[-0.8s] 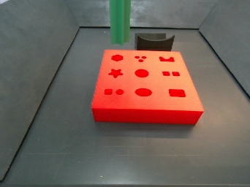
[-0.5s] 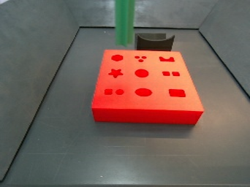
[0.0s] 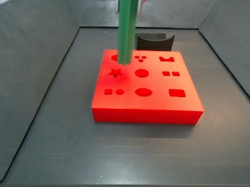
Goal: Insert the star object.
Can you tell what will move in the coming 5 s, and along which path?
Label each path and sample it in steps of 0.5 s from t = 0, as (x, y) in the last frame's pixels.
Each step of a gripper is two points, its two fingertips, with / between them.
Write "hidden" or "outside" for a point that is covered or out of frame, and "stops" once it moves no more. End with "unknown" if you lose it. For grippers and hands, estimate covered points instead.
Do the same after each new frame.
green star-shaped peg: (127, 28) (123, 38) (121, 39) (119, 41) (118, 42) (115, 42) (116, 42) (117, 44) (116, 51) (111, 58) (111, 59)
red block with shaped holes: (145, 85) (145, 85) (145, 85) (145, 85) (145, 85) (145, 85) (145, 85) (146, 84) (143, 83) (139, 83) (139, 82)
gripper: (138, 13)/(119, 11) (133, 25)/(116, 22) (124, 26)/(109, 22) (130, 28)/(114, 24) (128, 30)/(112, 26) (124, 30)/(108, 26) (126, 30)/(109, 26) (129, 31)/(112, 28) (123, 39)/(107, 35) (120, 46)/(105, 43) (120, 48)/(105, 44)

